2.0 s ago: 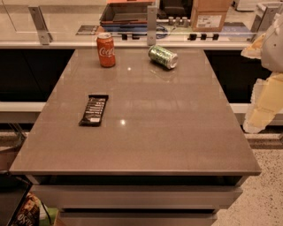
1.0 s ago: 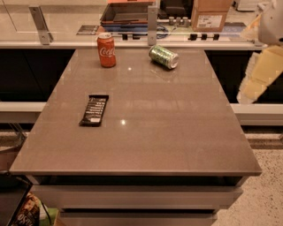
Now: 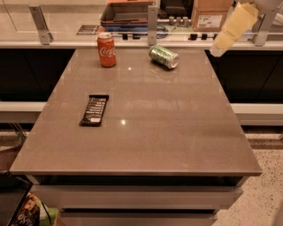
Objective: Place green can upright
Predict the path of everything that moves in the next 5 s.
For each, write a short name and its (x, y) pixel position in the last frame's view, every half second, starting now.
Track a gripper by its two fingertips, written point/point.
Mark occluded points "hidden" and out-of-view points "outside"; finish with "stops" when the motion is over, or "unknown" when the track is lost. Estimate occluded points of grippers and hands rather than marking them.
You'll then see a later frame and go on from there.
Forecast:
robot gripper: (214, 53)/(226, 4) (200, 45)/(216, 0) (191, 43)/(211, 1) (183, 41)/(206, 2) (176, 38)/(202, 3) (168, 43)/(195, 9) (158, 54)/(188, 21) (161, 63)/(191, 31) (162, 66)/(192, 34) (160, 65)/(190, 34) (158, 64)/(187, 33)

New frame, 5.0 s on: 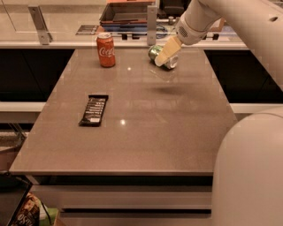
green can: (163, 57) (163, 57) (163, 57) (163, 57) (163, 57) (163, 57) (163, 57) (163, 57) (163, 57) (158, 58) (157, 57)
robot gripper: (158, 64)/(187, 33) (157, 61)/(184, 31) (155, 59)/(182, 30) (153, 60)/(180, 32) (150, 60)/(178, 35) (148, 61)/(177, 38) (147, 64)/(177, 42) (146, 65)/(176, 44) (148, 66)/(171, 50) (152, 65)/(161, 54) (153, 64)/(160, 55)

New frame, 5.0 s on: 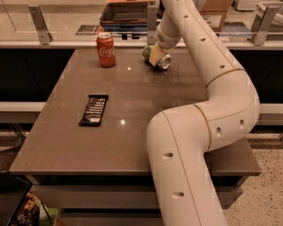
green can: (157, 57) (157, 57) (158, 54) (160, 50) (161, 45) (164, 42) (166, 48) (166, 52) (168, 50) (170, 47) (171, 44)
robot gripper: (153, 64)/(160, 55) (153, 64)/(160, 55) (153, 61)/(161, 52) (154, 56)/(162, 47) (156, 53)/(163, 43) (158, 50)/(165, 40) (159, 56)/(167, 46) (160, 60)/(167, 49) (162, 60)/(169, 48) (164, 56)/(172, 45) (167, 55)/(173, 43)

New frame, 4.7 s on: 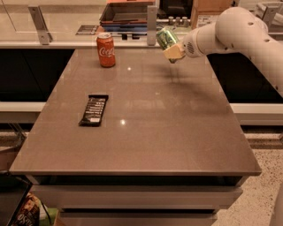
green can: (170, 45) (171, 44) (171, 43) (171, 45) (171, 49) (171, 53) (171, 55) (172, 56) stops
robot gripper: (165, 56)/(172, 44) (167, 55)/(174, 43) (168, 55)/(174, 42) (169, 56)/(175, 44) (169, 60)/(175, 47) (169, 64)/(175, 51) (169, 66)/(176, 53) (169, 67)/(176, 54) stops

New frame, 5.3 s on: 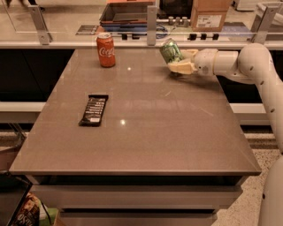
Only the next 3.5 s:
green can: (173, 56) (174, 56) (176, 56) (181, 56) (181, 55) (180, 55) (177, 55) (159, 61)
robot gripper: (170, 68)/(177, 54) (170, 68)/(178, 54) (172, 68)/(180, 54) (176, 66)/(184, 53) (176, 66)/(185, 52) (175, 66)/(183, 52) (172, 67)/(180, 53) (171, 75)/(189, 46)

